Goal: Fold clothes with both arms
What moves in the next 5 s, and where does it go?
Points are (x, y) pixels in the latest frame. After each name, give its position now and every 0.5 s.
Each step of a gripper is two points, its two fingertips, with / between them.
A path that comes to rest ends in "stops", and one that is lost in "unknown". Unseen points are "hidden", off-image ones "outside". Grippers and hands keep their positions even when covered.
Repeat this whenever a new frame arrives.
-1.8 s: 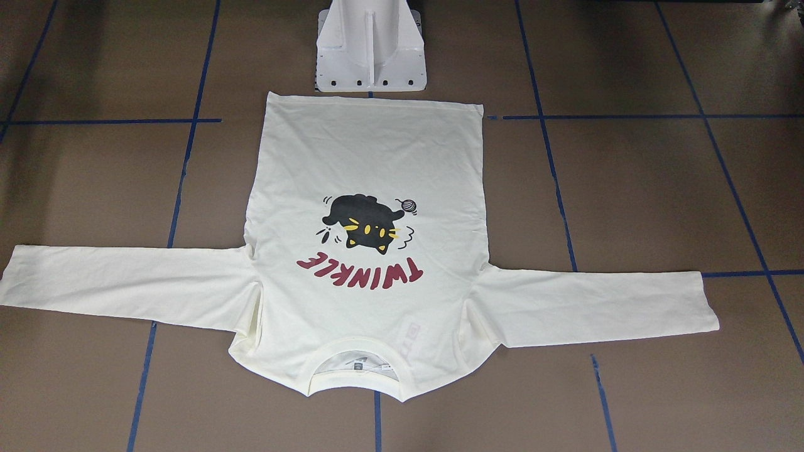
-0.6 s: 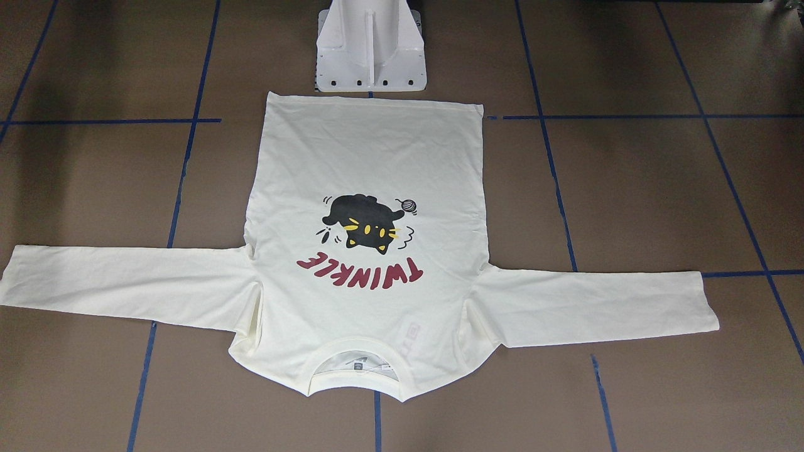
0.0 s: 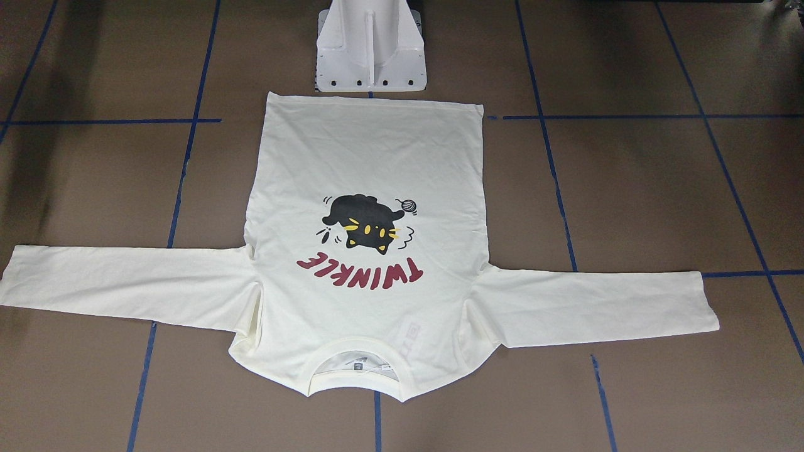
white long-sleeved shirt: (363, 255) (363, 255) (363, 255) (363, 255) (363, 255) (363, 255) (363, 255) (367, 255) (380, 254) (393, 254) (397, 252)
robot's right gripper: outside (7, 271)/outside (24, 271)/outside (32, 270)/outside (32, 270)/outside (24, 273)/(5, 275) (22, 272)/(21, 272) (32, 276)/(32, 277) (125, 300)/(124, 300) (287, 278)/(286, 278) (399, 203)/(398, 203)

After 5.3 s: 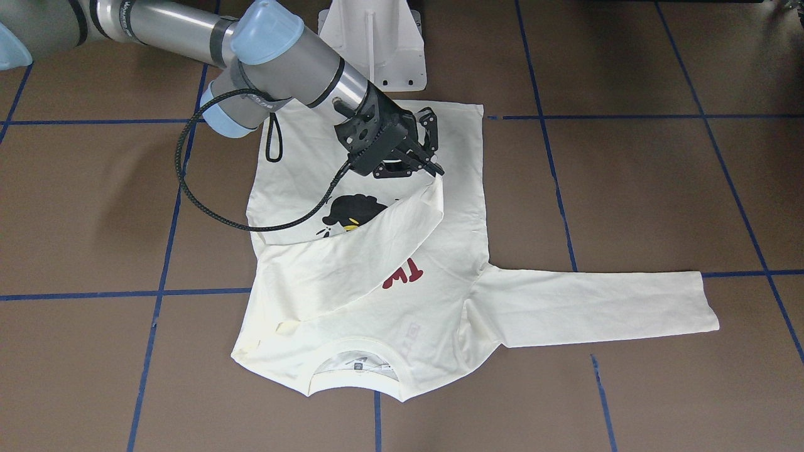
robot's left gripper: outside outside outside outside outside outside/(760, 250) (756, 281)/(706, 278) (741, 309)/(695, 308) (731, 315)/(685, 314) stops
robot's right gripper: (441, 175)/(441, 176) (449, 174)/(448, 174) (462, 155)/(461, 156) (490, 141)/(479, 152) (500, 141)/(462, 169) (404, 203)/(354, 215) (233, 261)/(180, 259) (166, 271)/(110, 269) (163, 271)/(107, 269) (167, 270)/(112, 268) (171, 269)/(116, 268)

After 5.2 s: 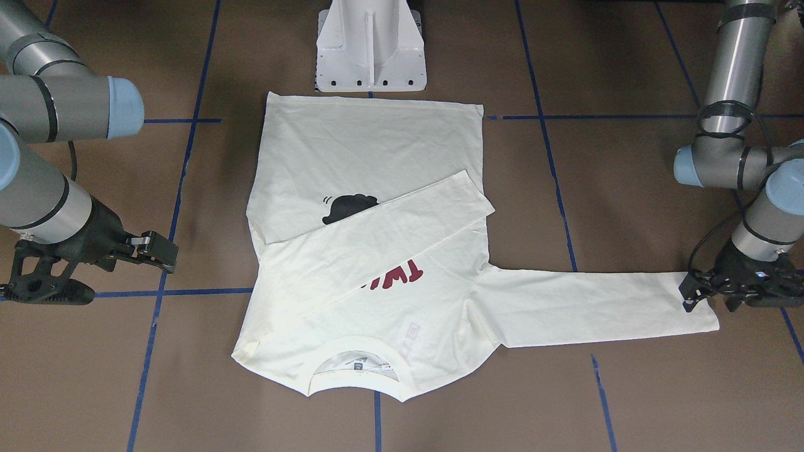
white long-sleeved shirt: (400, 251) (400, 251) (400, 251) (400, 251) (398, 251) (397, 251) (389, 250) (380, 248) (370, 245) stops
robot's left gripper: (727, 310)/(686, 310) (724, 307)/(684, 307) (716, 303)/(678, 302) (710, 305)/(678, 306) (694, 310)/(681, 310) (683, 312)/(682, 312) (659, 318)/(658, 318) (540, 304)/(539, 304) (354, 234)/(353, 234) (298, 205)/(297, 205) (276, 204)/(274, 204)
robot's right gripper: (172, 268)/(117, 267) (172, 268)/(117, 267) (173, 268)/(118, 267) (174, 268)/(119, 267) (173, 268)/(118, 267) (170, 268)/(116, 267) (133, 269)/(78, 267) (56, 261)/outside (37, 259)/outside stops

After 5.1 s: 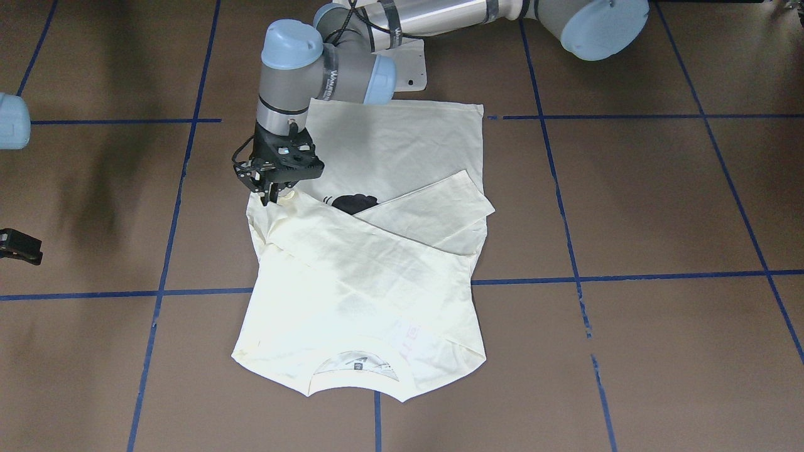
robot's left gripper: (271, 203)/(267, 203) (266, 192)/(228, 192) (318, 213)/(272, 211) (408, 232)/(361, 227) (495, 213)/(448, 202) (504, 201)/(456, 189) (501, 198)/(454, 187) (500, 198)/(453, 186) (499, 197)/(452, 185) (497, 197)/(450, 185) (484, 165)/(442, 162)
robot's right gripper: (38, 260)/outside (48, 265)/outside (74, 250)/(18, 250) (147, 200)/(101, 198) (228, 160)/(190, 157) (270, 110)/(233, 106) (284, 105)/(248, 102) (289, 105)/(257, 103) (283, 106)/(268, 105) (278, 102)/(277, 102) (280, 100)/(279, 100)

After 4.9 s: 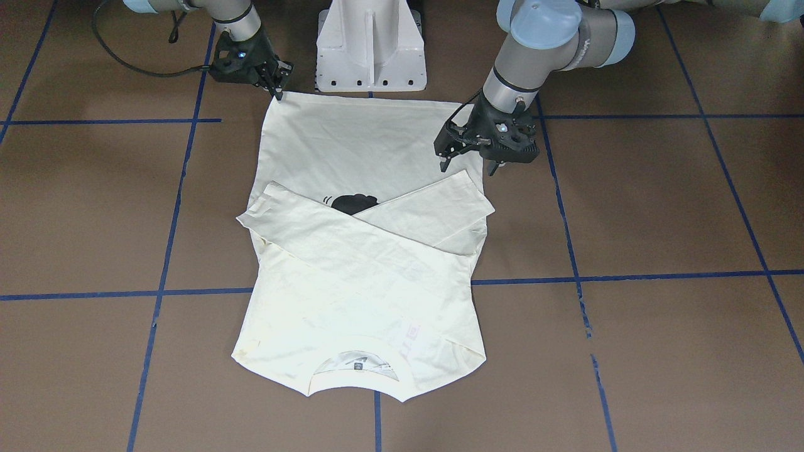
white long-sleeved shirt: (364, 244) (364, 244) (364, 244) (364, 244) (364, 244) (364, 244) (364, 244) (364, 244) (365, 240) (366, 230) (364, 216)
robot's left gripper: (487, 175)/(443, 170) (485, 133)/(447, 135) (491, 121)/(462, 125) (496, 115)/(468, 119) (490, 109)/(464, 113) (486, 110)/(465, 114) (481, 112)/(471, 114) (476, 112)/(476, 112) (476, 104)/(476, 105) (467, 85)/(467, 85) (450, 43)/(450, 43)
robot's right gripper: (280, 99)/(279, 99) (279, 102)/(279, 102) (279, 104)/(278, 104) (279, 104)/(278, 104) (278, 105)/(277, 105) (278, 105)/(278, 105) (278, 105)/(277, 105) (278, 105)/(277, 105) (276, 104)/(275, 103) (271, 79)/(270, 79) (266, 34)/(265, 34)

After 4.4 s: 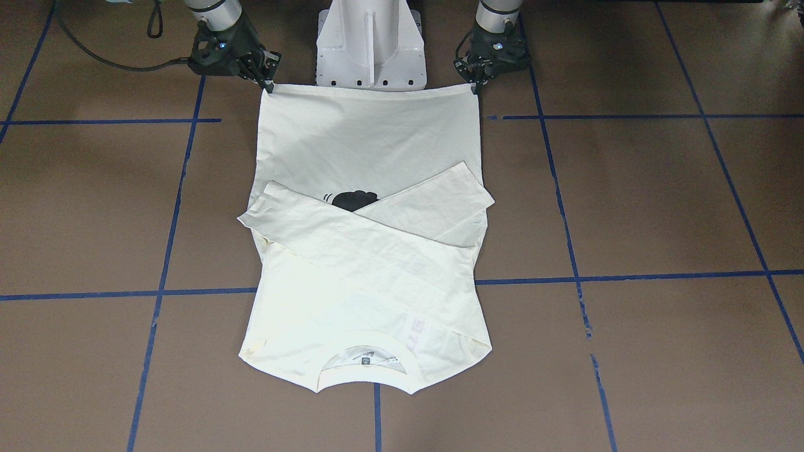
white long-sleeved shirt: (367, 235) (365, 220) (363, 205) (361, 191) (362, 206) (364, 224) (366, 234) (366, 239) stops
robot's left gripper: (474, 93)/(474, 93) (453, 56)/(452, 56) (449, 33)/(449, 33) (452, 67)/(452, 67) (474, 116)/(474, 116) (482, 144)/(482, 144) (500, 207)/(500, 207) (504, 262)/(504, 262) (507, 274)/(507, 274) (501, 275)/(500, 275) (508, 275)/(492, 276)
robot's right gripper: (272, 91)/(271, 91) (270, 46)/(269, 46) (259, 25)/(258, 25) (257, 58)/(256, 58) (236, 125)/(235, 125) (232, 183)/(231, 183) (237, 234)/(236, 233) (236, 273)/(235, 273) (234, 283)/(233, 283) (237, 283)/(236, 283) (245, 286)/(228, 280)

